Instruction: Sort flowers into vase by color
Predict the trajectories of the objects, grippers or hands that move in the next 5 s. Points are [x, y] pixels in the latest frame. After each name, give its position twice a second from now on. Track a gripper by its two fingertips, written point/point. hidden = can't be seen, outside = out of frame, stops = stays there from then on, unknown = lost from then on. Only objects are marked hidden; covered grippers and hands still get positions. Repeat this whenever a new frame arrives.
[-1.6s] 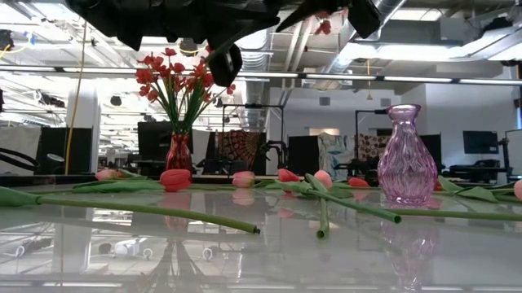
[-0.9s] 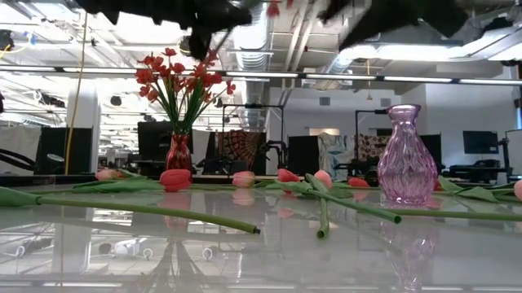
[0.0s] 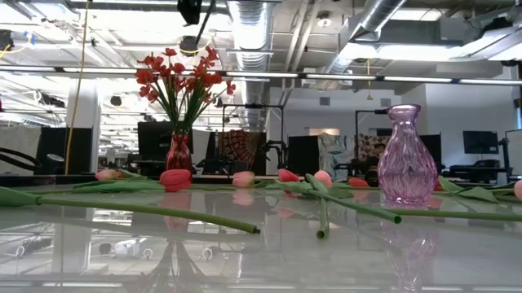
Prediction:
bunch of small red flowers: [209, 11] [210, 12] [212, 14] [214, 15] [215, 15] [215, 16] [210, 37] [209, 50] [203, 64] [200, 76] [198, 86]
robot's left gripper: outside outside outside outside [197, 37]/[197, 30] [151, 65]/[156, 61] [153, 75]/[154, 72] [141, 77]/[142, 69] stops
robot's right gripper: outside outside outside outside outside [204, 31]/[205, 32] [193, 55]/[195, 56] [198, 67]/[200, 67] [192, 89]/[193, 90] [184, 104]/[186, 105] [181, 101]/[191, 103]

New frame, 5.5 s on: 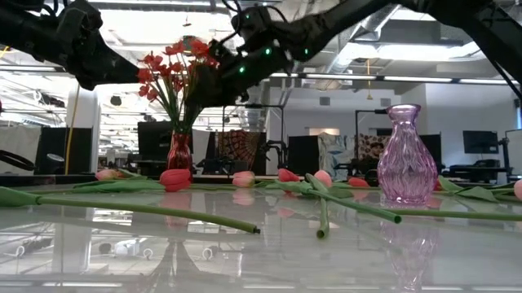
red tulip: [122, 186] [122, 186] [122, 186] [122, 186] [122, 186] [122, 186] [122, 186] [122, 186] [135, 160] [170, 71] [220, 32]
robot's left gripper: [139, 81]/[139, 74] [139, 83]/[139, 75] [138, 84]/[137, 75] [143, 88]/[143, 78] [141, 126]/[144, 116] [93, 157]/[95, 149] [84, 182]/[84, 180] [79, 197]/[78, 199] [104, 174]/[104, 174] [186, 45]/[186, 45] outside
robot's right gripper: [187, 103]/[201, 106] [221, 105]/[230, 108] [273, 121]/[276, 123] [317, 77]/[315, 87] [343, 62]/[339, 74] [353, 56]/[346, 74] [352, 56]/[346, 70] [354, 63]/[347, 74] [366, 71]/[364, 81] [362, 44]/[360, 60] outside/[309, 6]

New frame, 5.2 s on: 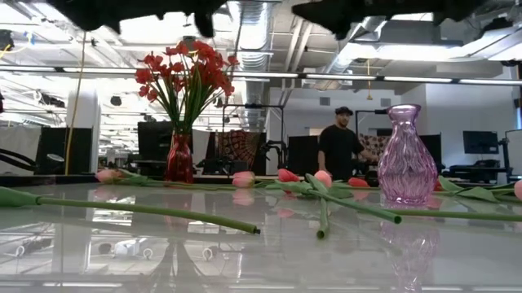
red tulip: [241, 16] [275, 20] [276, 20] [280, 20] [316, 35] [354, 53] [369, 63] [375, 67] [376, 69] [378, 79] [379, 72]
robot's left gripper: outside outside outside outside [269, 23]/[270, 11] [244, 53]/[243, 40] [234, 76]/[234, 65] stops
robot's right gripper: outside/[291, 12] outside/[274, 8] outside/[274, 5] [275, 2]/[275, 2] [313, 34]/[313, 34] [355, 74]/[356, 74] [372, 79]/[372, 79] [373, 77]/[373, 77] [377, 80]/[377, 80] [379, 95]/[380, 95] [380, 82]/[381, 82]

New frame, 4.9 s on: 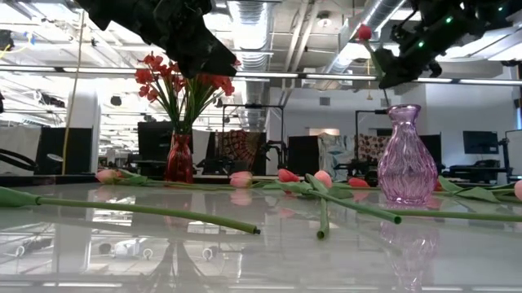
red tulip: [378, 75] [381, 60] [379, 75] [375, 95] [372, 108] stops
robot's left gripper: [236, 73]/[235, 62] [236, 73]/[237, 63] [236, 73]/[236, 63] [236, 73]/[237, 62] [235, 75]/[236, 64] [205, 102]/[202, 89] [203, 119]/[197, 107] [274, 129]/[261, 119] [324, 171]/[304, 180] [315, 196]/[301, 202] [301, 195]/[300, 195]
robot's right gripper: [379, 88]/[380, 88] [378, 73]/[379, 73] [375, 85]/[376, 86] [378, 101]/[381, 101] [384, 100]/[394, 102] [398, 76]/[404, 88] [411, 32]/[406, 55] [432, 47]/[421, 69] [431, 57]/[420, 78] [425, 61]/[414, 80] [425, 61]/[413, 79]

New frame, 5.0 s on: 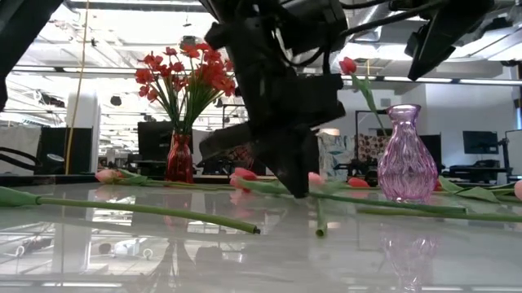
red tulip: [325, 195] [298, 98] [299, 74] [301, 60] [303, 60] [306, 59] [301, 48] [320, 35] [356, 22] [393, 8] [396, 33]
robot's left gripper: [301, 195]/[300, 195] [279, 104]/[279, 104] [286, 66]/[286, 66] [294, 62]/[294, 62] [295, 63]/[295, 63] [296, 62]/[295, 64] [292, 27]/[280, 39] outside [167, 52]/[152, 36] [167, 91]/[159, 81] [169, 91]/[161, 80]
robot's right gripper: [425, 61]/[413, 79] [381, 31]/[375, 55] [332, 24]/[336, 53] [312, 43]/[315, 71] [309, 50]/[310, 64] [309, 58]/[309, 59] [306, 62]/[306, 63] [325, 10]/[325, 11] [358, 22]/[358, 22] [372, 22]/[372, 22] [393, 41]/[393, 41]

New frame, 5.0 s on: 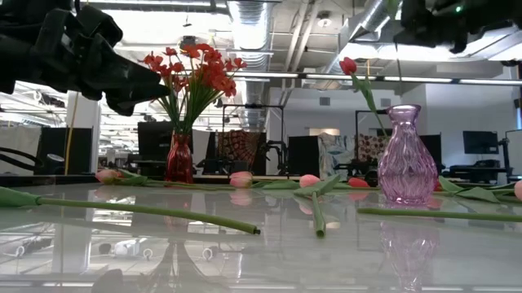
red tulip: [396, 33] [390, 55] [387, 63] [384, 72] [378, 88] [378, 105] [379, 111] stops
robot's right gripper: [393, 41]/[393, 41] [389, 74]/[389, 74] [383, 89]/[384, 89] [386, 87]/[386, 87] [377, 101]/[377, 101] [374, 105]/[378, 105] [377, 90]/[387, 89] [376, 86]/[386, 86] [423, 133]/[437, 138] [447, 167]/[462, 165] [466, 183]/[480, 177]

